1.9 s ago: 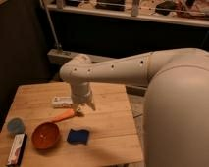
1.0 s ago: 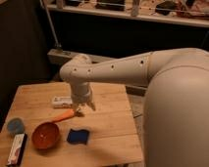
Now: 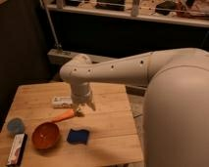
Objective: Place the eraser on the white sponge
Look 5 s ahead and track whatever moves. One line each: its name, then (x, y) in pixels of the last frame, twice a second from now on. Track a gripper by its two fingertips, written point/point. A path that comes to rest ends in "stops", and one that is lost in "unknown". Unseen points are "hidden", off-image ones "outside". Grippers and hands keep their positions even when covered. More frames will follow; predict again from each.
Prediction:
robot's right gripper: (75, 110)/(95, 108) (75, 110)/(95, 108) (75, 110)/(95, 108) (74, 110)/(94, 107) (60, 110)/(78, 101) (40, 120)/(59, 106) (29, 129)/(44, 110) (32, 129)/(36, 108) (33, 124)/(26, 107) (44, 113)/(28, 102) (59, 107)/(42, 99)

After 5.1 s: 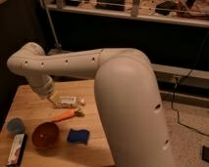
robot's right gripper: (59, 107)/(42, 99) (58, 109)/(40, 103) (57, 110)/(38, 104) (58, 109)/(39, 104) (50, 105)/(28, 102) (35, 112)/(11, 114) (21, 116)/outside (3, 129)/outside (8, 143)/outside (17, 150)/outside (24, 146)/outside

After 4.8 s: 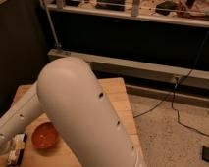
black and white eraser: (17, 150) (17, 150) (17, 150) (17, 150) (17, 150) (17, 150) (17, 150) (17, 151) (17, 148) (17, 145) (29, 145)
robot's right gripper: (21, 148)/outside (25, 144)/outside (23, 142)/outside (23, 144)/outside (23, 146)/outside (24, 148)/(1, 152) (23, 149)/(2, 153) (16, 151)/(10, 152) (12, 148)/(10, 149) (9, 145)/(7, 146) (23, 149)/(21, 149)

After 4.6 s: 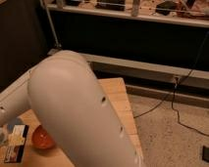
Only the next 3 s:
black and white eraser: (17, 144) (33, 146) (48, 147) (61, 148) (65, 143) (69, 141) (73, 139)
robot's right gripper: (10, 146)/(8, 146) (26, 149)/(24, 149) (46, 145)/(44, 144) (56, 144)/(55, 143) (62, 139)/(60, 138) (66, 137)/(65, 136) (74, 138)/(63, 130)

